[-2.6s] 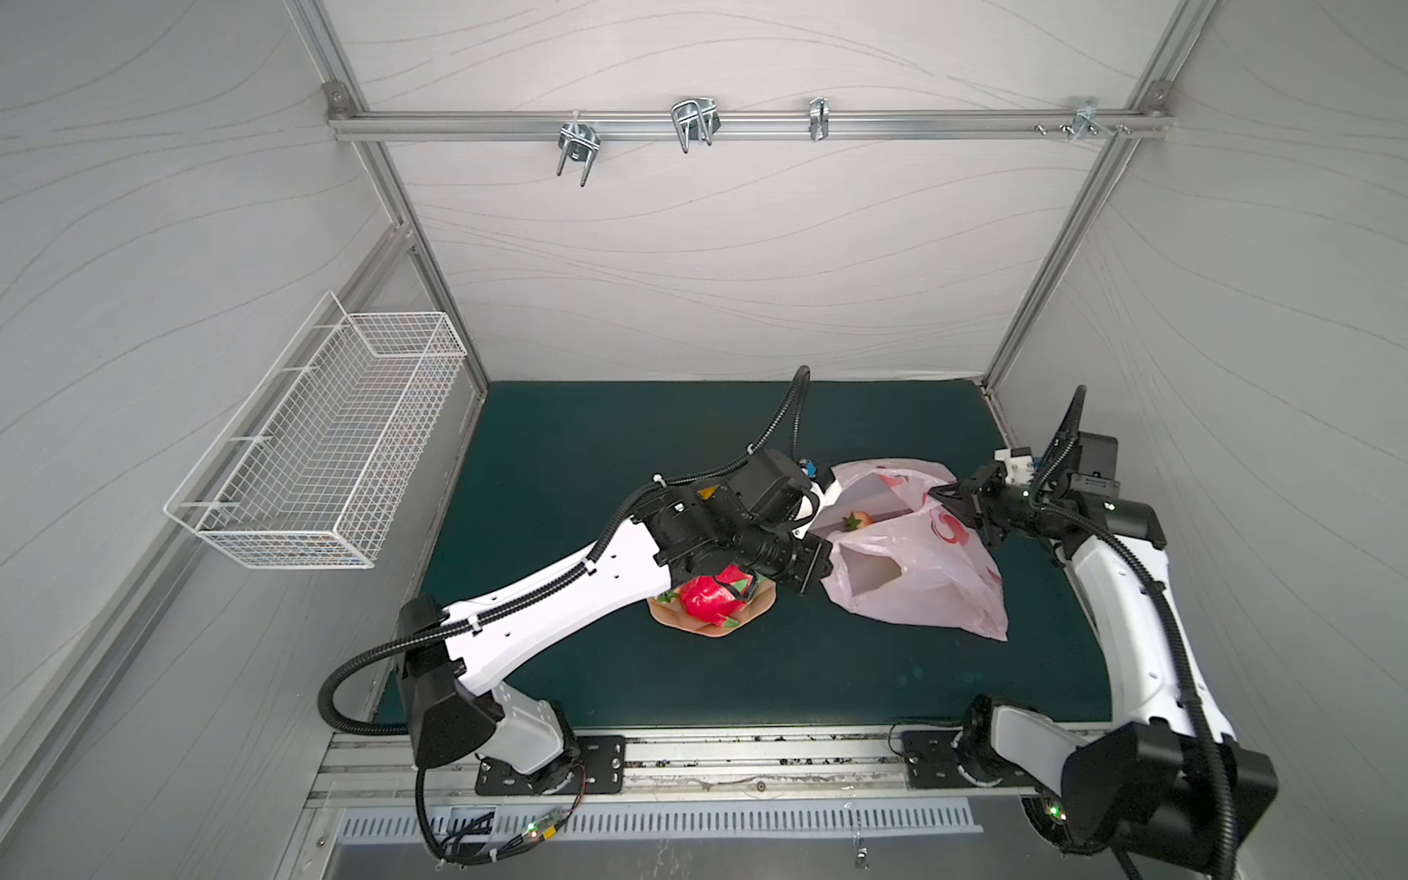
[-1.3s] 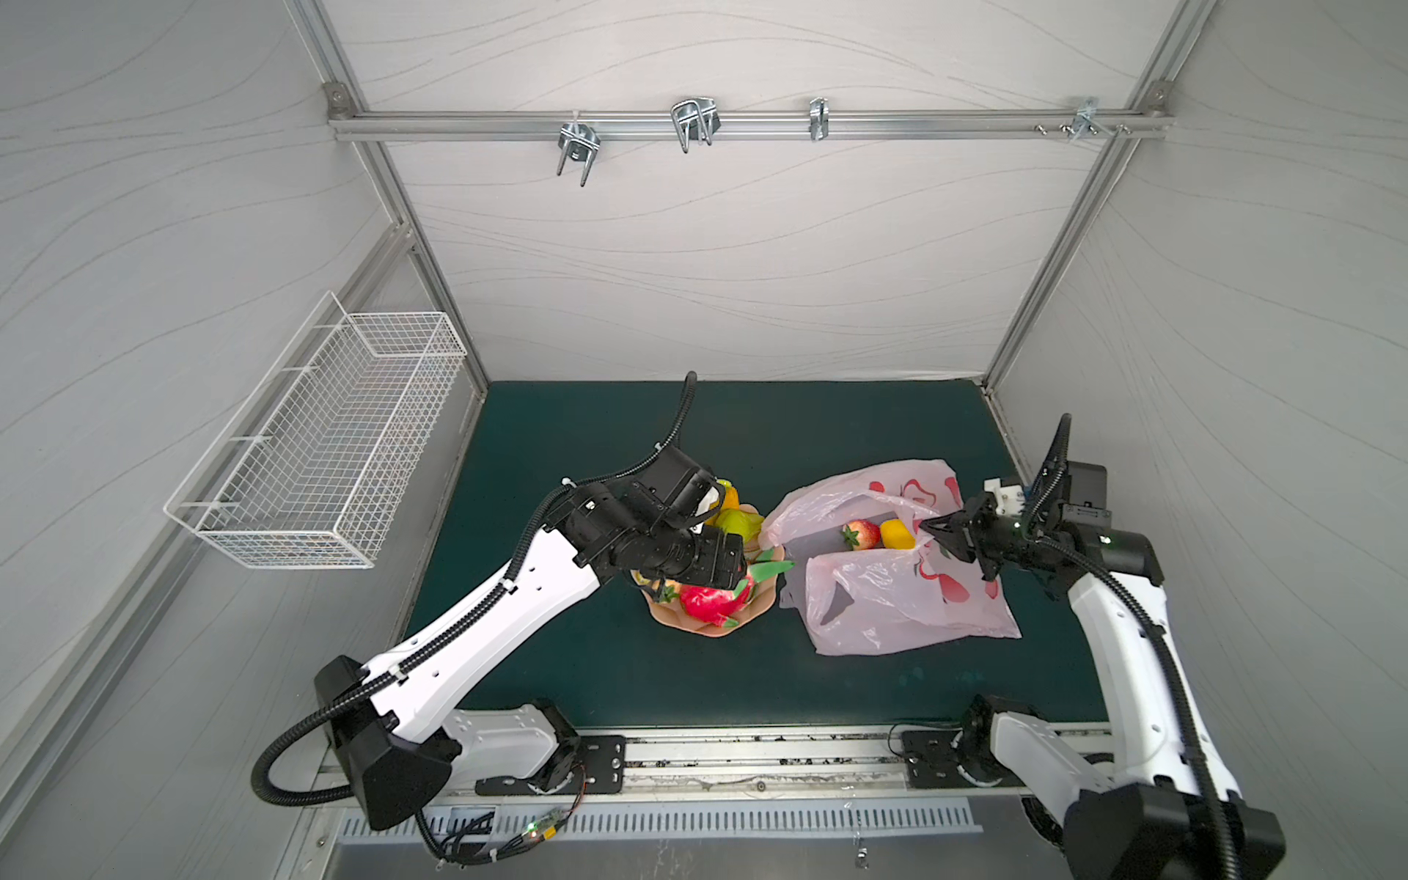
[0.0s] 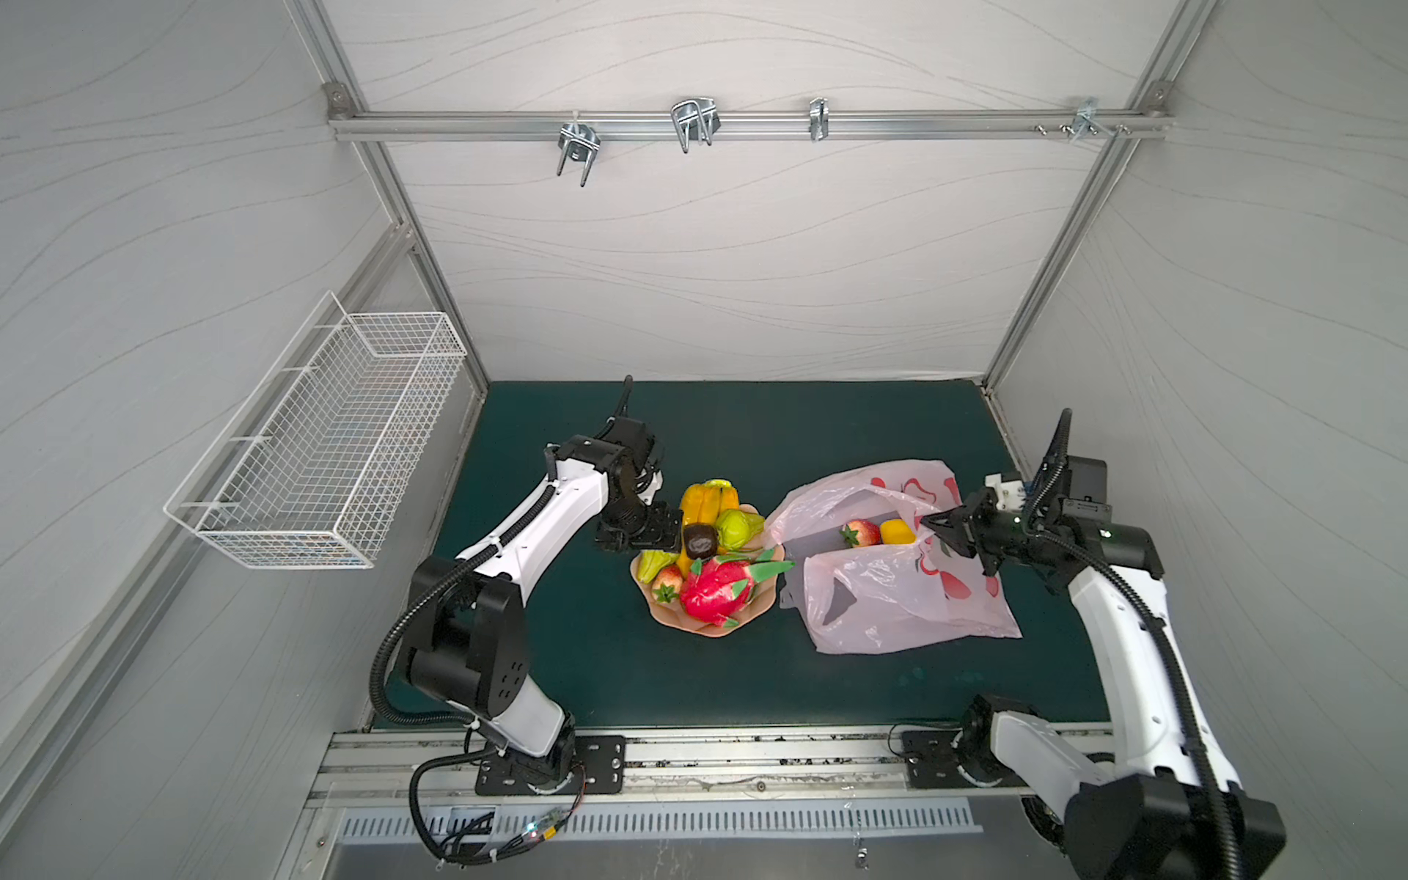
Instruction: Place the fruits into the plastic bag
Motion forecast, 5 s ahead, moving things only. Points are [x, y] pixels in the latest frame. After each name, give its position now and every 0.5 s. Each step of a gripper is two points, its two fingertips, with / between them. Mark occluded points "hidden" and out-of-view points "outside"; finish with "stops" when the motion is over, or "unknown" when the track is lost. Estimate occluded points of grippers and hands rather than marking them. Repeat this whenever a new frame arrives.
yellow oblong fruit: [653, 565] [653, 565] [653, 565] [653, 565] [711, 544] [769, 523] [825, 532] [849, 579] [855, 595] [847, 584] [838, 574]
left gripper: [640, 552]/[675, 552] [642, 554]/[675, 552] [642, 554]/[671, 553] [642, 554]/[667, 554] [703, 542]/[724, 534] [763, 531]/[782, 514] [821, 543]/[840, 524] [845, 590]/[867, 569] [851, 603]/[874, 585] [844, 590]/[865, 574] [836, 576]/[856, 563]

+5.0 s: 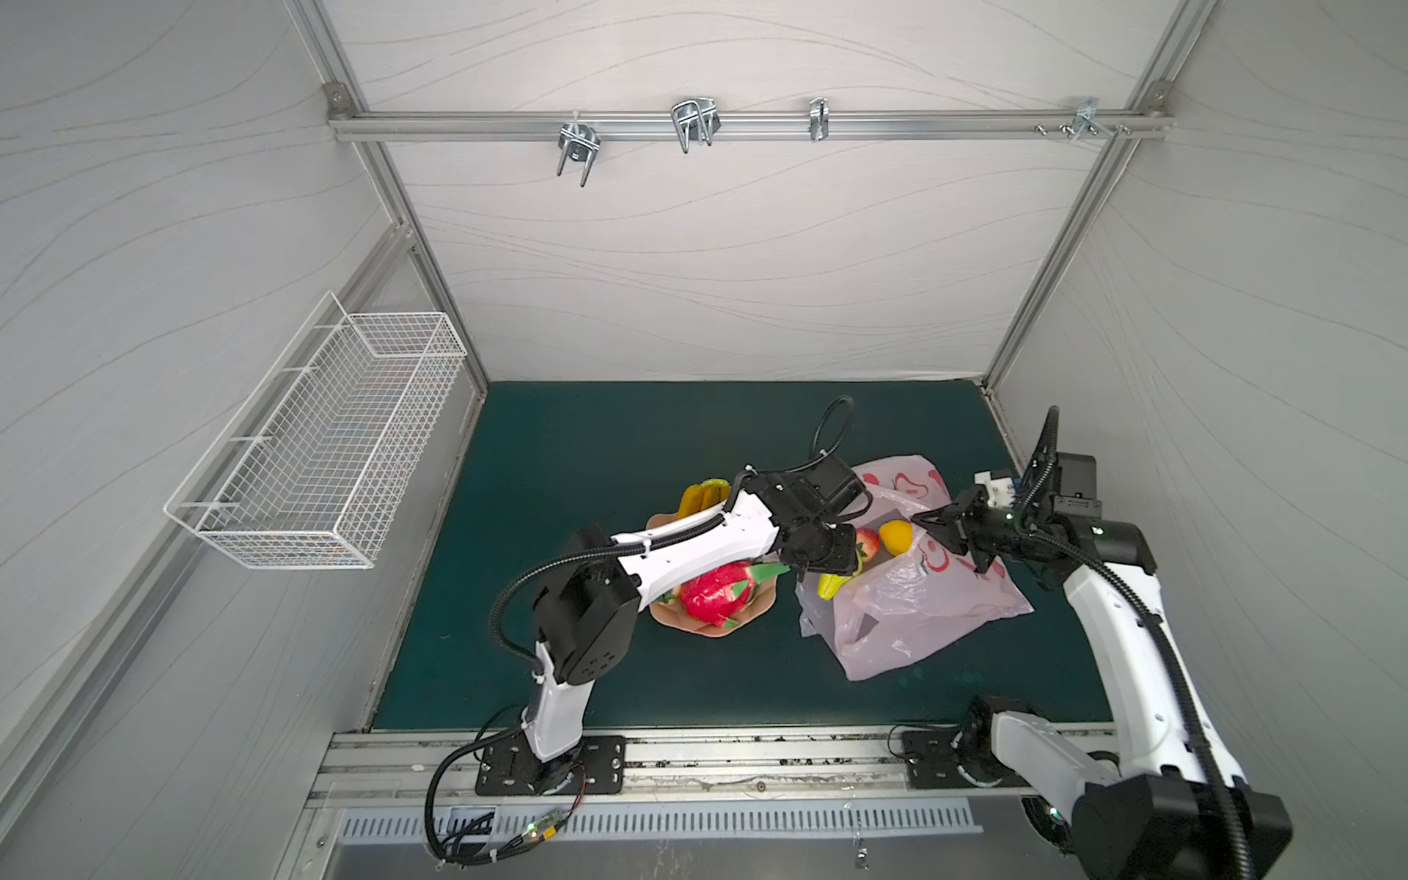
yellow oblong fruit: [838, 574] [849, 614] hidden hidden [904, 620] hidden [880, 629] stops
left gripper: [836, 576]/[856, 563] [847, 618]/[869, 603] [855, 608]/[878, 594] [863, 598]/[887, 584] [882, 610]/[906, 596] [867, 595]/[897, 579] [855, 586]/[883, 567] [791, 568]/[818, 552] [713, 547]/[741, 535] [683, 544]/[715, 535] [684, 548]/[717, 539]

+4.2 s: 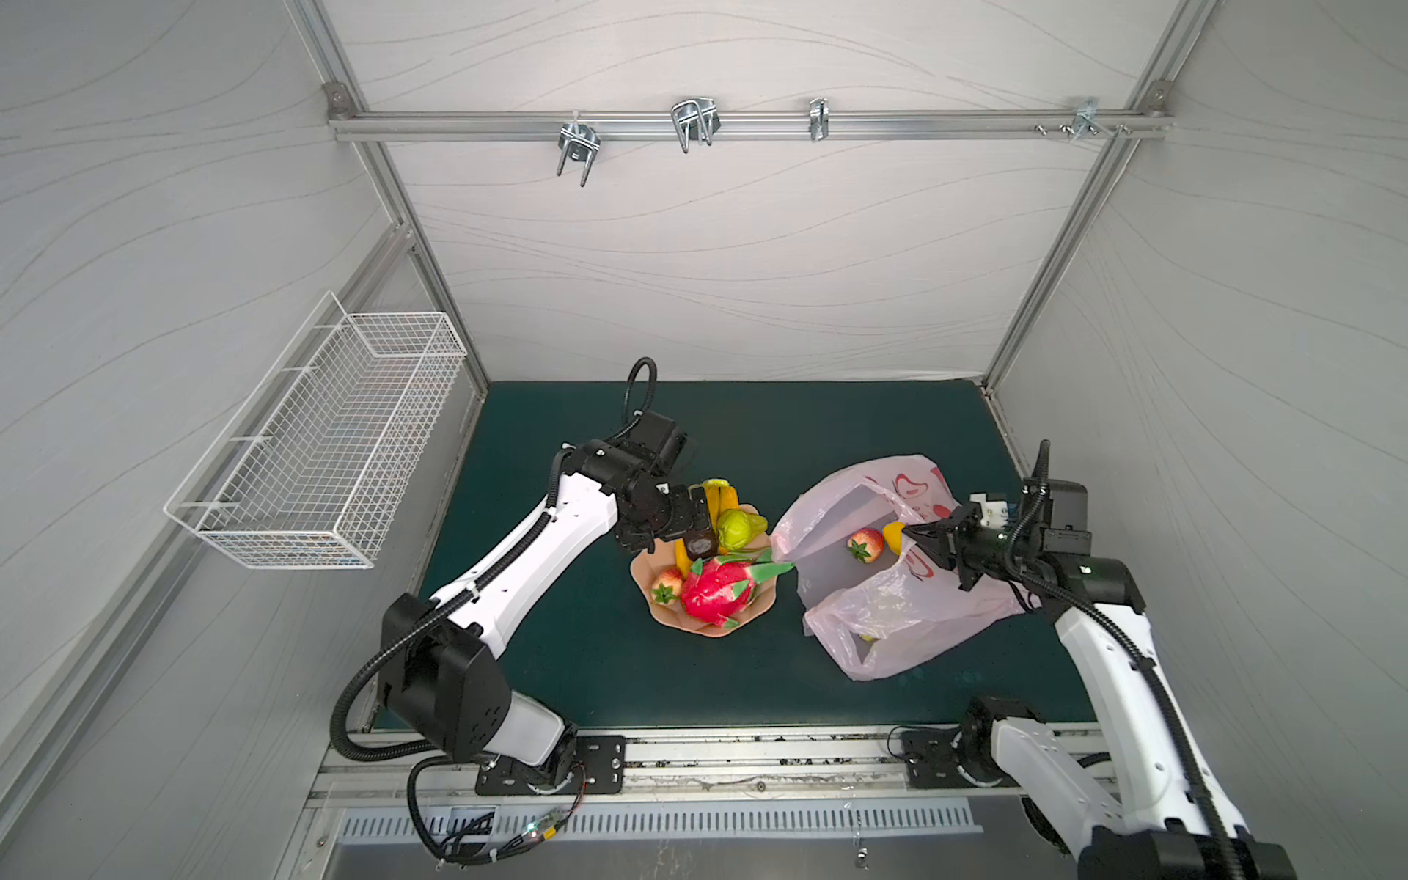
dark purple round fruit: [700, 539] [700, 539] [700, 539] [693, 539] [699, 512] [792, 543] [844, 590] [844, 590] hidden hidden hidden
left gripper: [682, 539]/[711, 528] [684, 548]/[717, 539] [684, 548]/[717, 539] [678, 546]/[709, 537] [686, 525]/[715, 506] [781, 558]/[807, 536] [831, 601]/[861, 584] [829, 597]/[862, 583] [847, 591]/[878, 577] [867, 590]/[895, 576] [870, 601]/[899, 587]

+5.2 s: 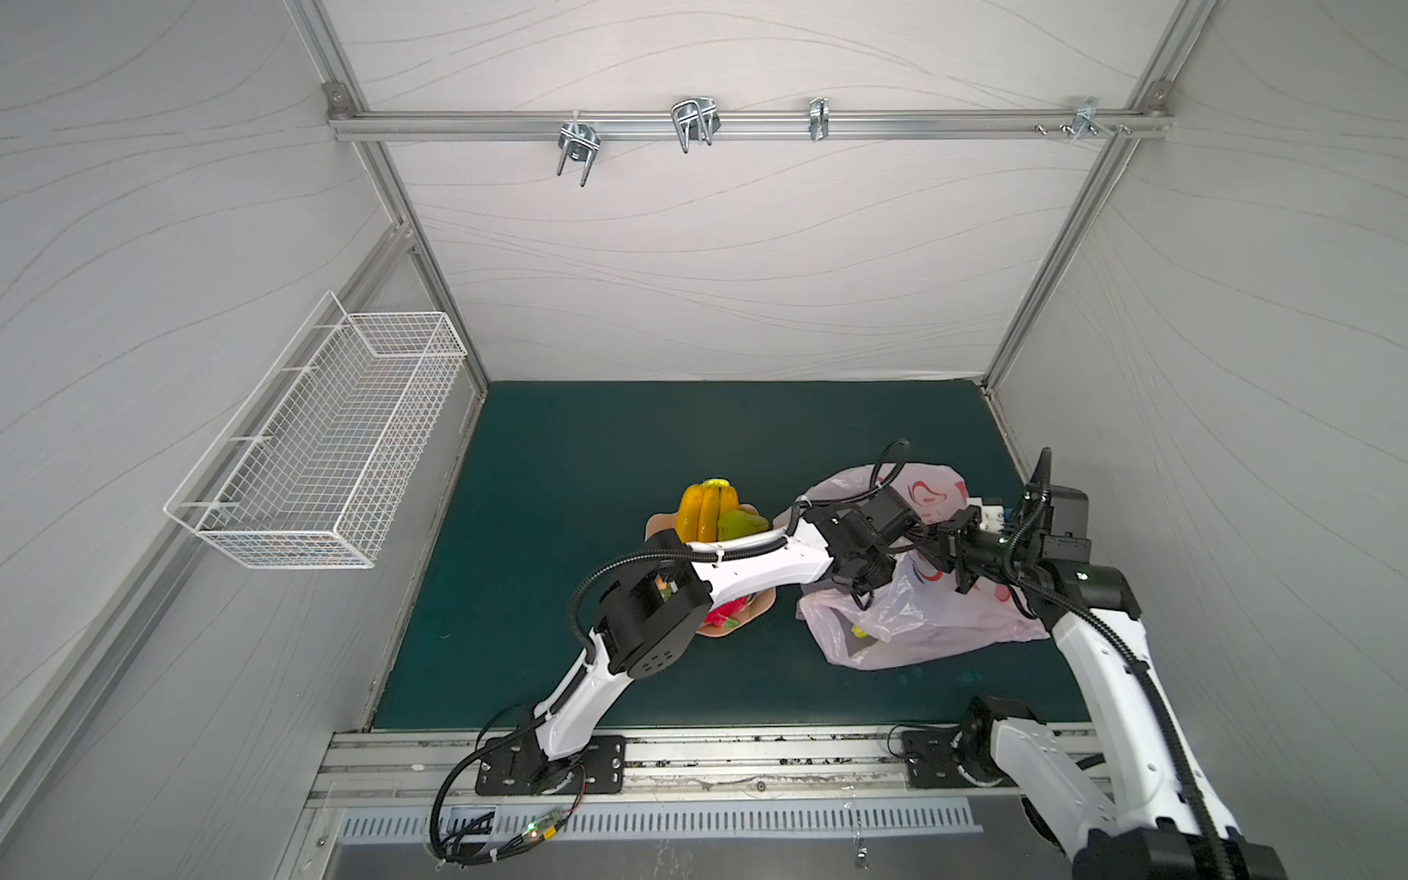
green pear: [737, 528] [737, 528] hidden hidden hidden [737, 528] [737, 528] [737, 530] [737, 524] [726, 515] [794, 548]
left gripper: [876, 605]/[906, 590] [860, 596]/[891, 581] [854, 568]/[880, 548] [812, 575]/[840, 554] [738, 539]/[770, 521] [718, 531]/[751, 513] [720, 537]/[752, 517] [724, 539]/[748, 521] [722, 532]/[746, 515] [711, 524]/[735, 506] [780, 555]/[803, 537]

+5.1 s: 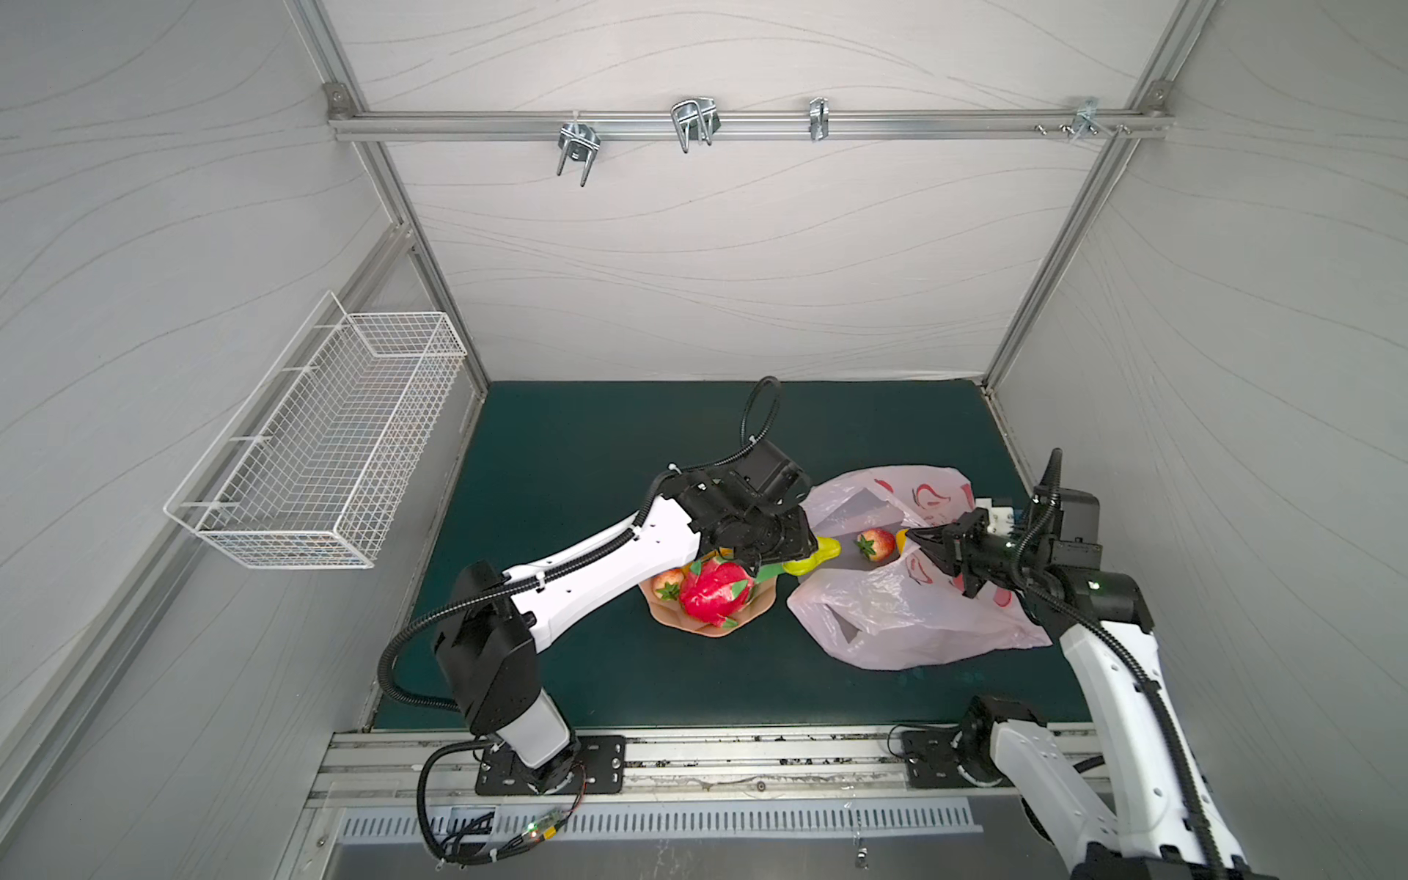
green pear: [807, 554] [844, 591] hidden hidden hidden hidden hidden hidden hidden hidden hidden
left gripper: [794, 561]/[816, 543] [829, 604]/[851, 586] [861, 600]/[884, 584] [870, 600]/[894, 585] [867, 599]/[898, 584] [859, 590]/[891, 574] [844, 575]/[875, 558] [763, 559]/[792, 541] [667, 557]/[699, 544] [650, 561]/[685, 551] [650, 568]/[686, 560]

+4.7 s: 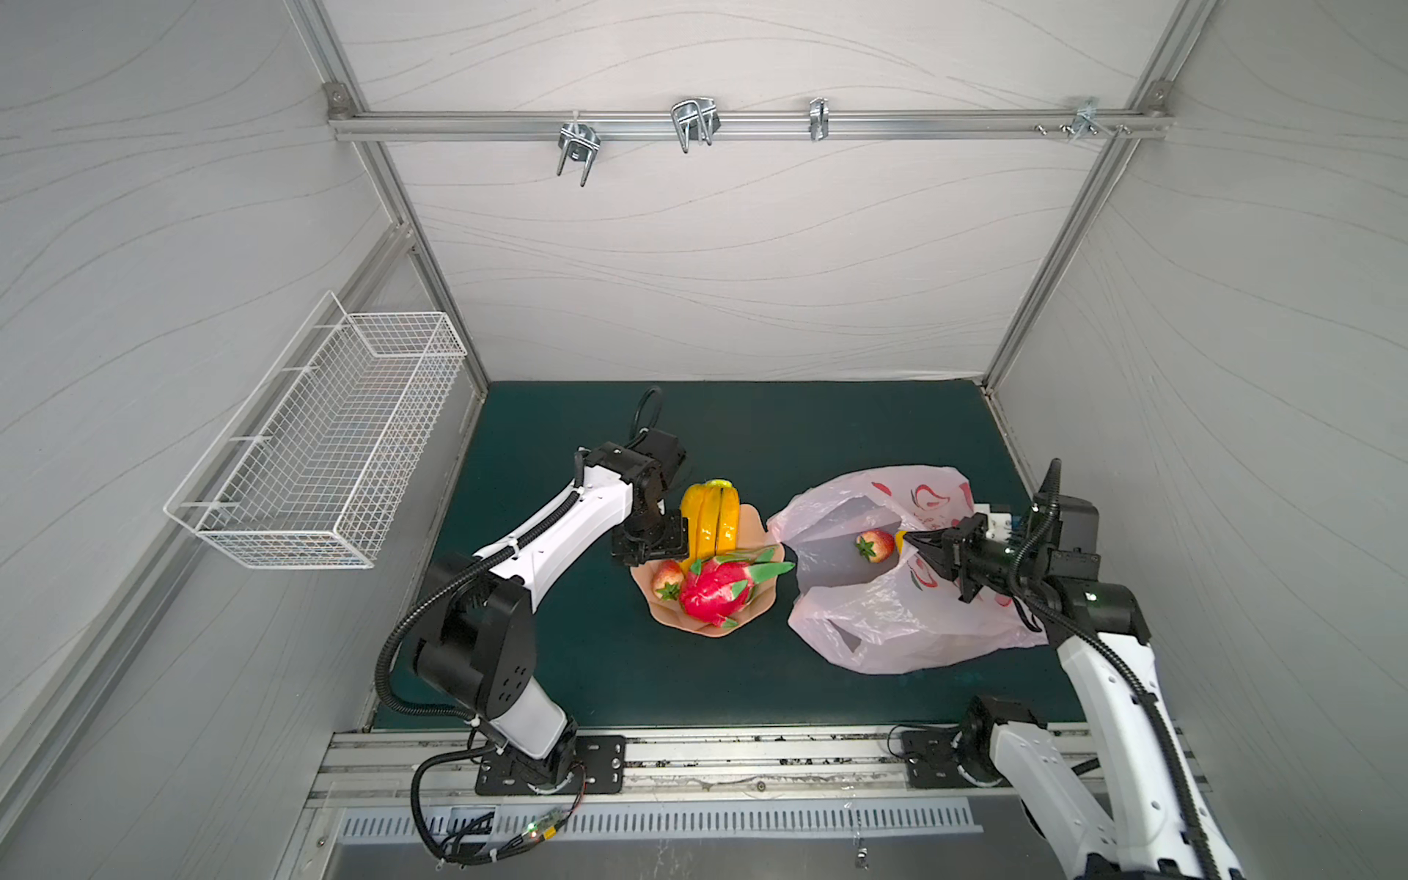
red strawberry: [669, 581] [669, 581] [668, 580] [668, 559] [694, 531] [752, 533] [795, 553] [820, 594] [849, 605] hidden hidden
left gripper: [651, 561]/[686, 552] [650, 573]/[686, 565] [651, 581]/[685, 573] [655, 563]/[684, 556] [681, 538]/[708, 527] [741, 542]/[763, 525] [783, 562]/[804, 542] [806, 602]/[833, 584] [836, 612]/[865, 598] [862, 601]/[890, 587] [870, 597]/[899, 583]

